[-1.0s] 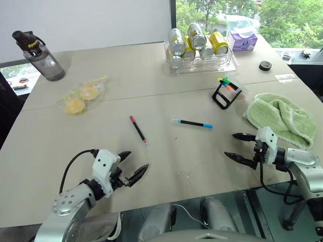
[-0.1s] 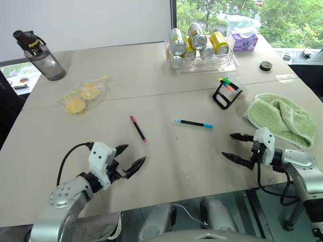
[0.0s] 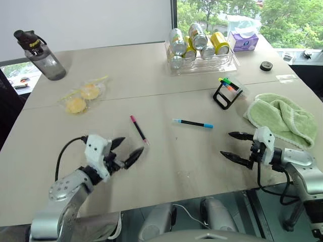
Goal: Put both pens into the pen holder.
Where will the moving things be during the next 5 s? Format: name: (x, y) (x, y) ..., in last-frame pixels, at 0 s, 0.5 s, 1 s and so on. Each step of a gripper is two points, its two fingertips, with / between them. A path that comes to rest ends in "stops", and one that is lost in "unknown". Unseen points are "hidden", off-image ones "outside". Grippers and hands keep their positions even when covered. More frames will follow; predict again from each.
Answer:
black pen with pink cap: (140, 132) (140, 132) (138, 132) (136, 133) (159, 128) (188, 126) (202, 104) (222, 76) (225, 78) (228, 86) (231, 85)
left gripper: (126, 137)/(144, 147) (116, 126)/(137, 125) (126, 130)/(140, 129) (133, 130)/(138, 130) (159, 126)/(162, 127) (189, 123)/(192, 125) (179, 120)/(195, 132) (171, 108)/(187, 125) (178, 106)/(194, 123) (177, 104)/(194, 122) (174, 106)/(190, 123)
right gripper: (228, 133)/(220, 151) (220, 124)/(212, 146) (219, 123)/(212, 145) (218, 123)/(211, 144) (204, 114)/(196, 126) (183, 109)/(177, 112) (194, 88)/(191, 91) (205, 63)/(203, 70) (209, 67)/(207, 73) (212, 67)/(207, 83) (220, 54)/(207, 77)

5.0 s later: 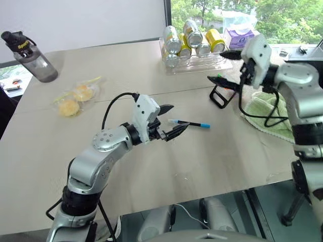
black pen with blue cap: (189, 124) (192, 123) (192, 123) (196, 116) (207, 97) (211, 86) (215, 76) (218, 77) (220, 79) (223, 83) (226, 87)
left gripper: (174, 106)/(190, 123) (173, 108)/(179, 127) (183, 118)/(185, 133) (186, 118)/(187, 122) (190, 106)/(193, 112) (180, 98)/(188, 109) (171, 90)/(183, 107) (168, 88)/(181, 108) (169, 89)/(182, 108) (161, 96)/(175, 114) (151, 105)/(166, 121)
right gripper: (220, 54)/(207, 77) (224, 133)/(215, 150) (240, 132)/(225, 149) (234, 117)/(219, 129) (223, 96)/(210, 101) (215, 79)/(205, 85) (207, 62)/(200, 69) (206, 65)/(202, 73) (209, 69)/(206, 75) (215, 76)/(208, 89) (219, 84)/(206, 105)

